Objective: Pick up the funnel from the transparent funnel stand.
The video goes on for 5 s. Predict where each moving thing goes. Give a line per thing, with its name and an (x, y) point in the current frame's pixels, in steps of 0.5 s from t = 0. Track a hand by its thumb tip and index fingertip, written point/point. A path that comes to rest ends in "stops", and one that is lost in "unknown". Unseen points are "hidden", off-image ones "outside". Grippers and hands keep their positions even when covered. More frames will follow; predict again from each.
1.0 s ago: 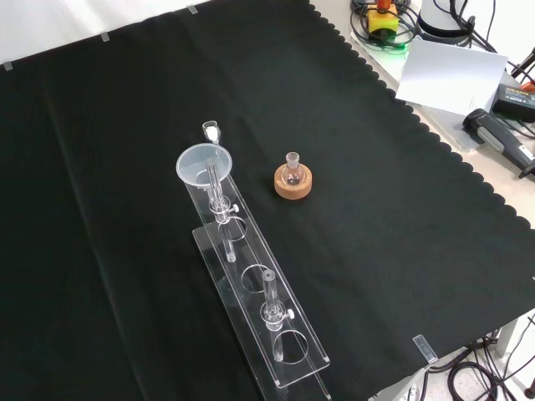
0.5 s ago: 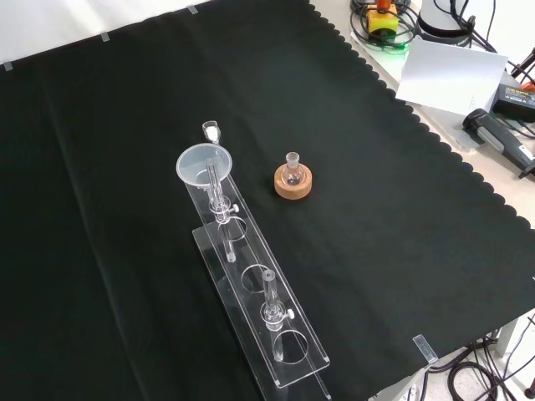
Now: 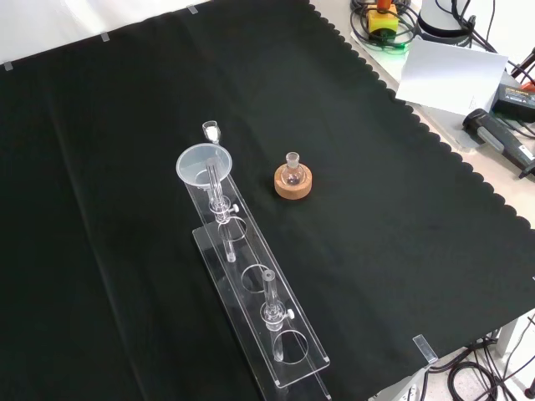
white five-fingered robot hand: outside outside (303, 45)/(192, 9) (292, 69)/(180, 40) (277, 104)/(165, 85) (277, 125)/(169, 111) (272, 146)/(168, 137) (258, 163)/(157, 158) (248, 171)/(149, 168) (245, 177)/(148, 176) (243, 182)/(150, 181)

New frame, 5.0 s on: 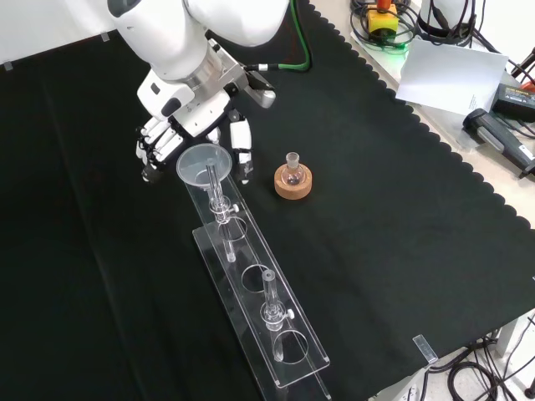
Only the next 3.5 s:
translucent plastic funnel: (203, 170) (202, 169) (201, 168) (201, 167) (201, 166) (202, 157) (201, 140) (202, 113)
white five-fingered robot hand: (244, 182)/(150, 181) (237, 183)/(152, 182) (233, 182)/(156, 181) (232, 181)/(159, 178) (231, 179)/(163, 176) (231, 173)/(164, 165) (230, 158)/(163, 148) (232, 133)/(163, 122)

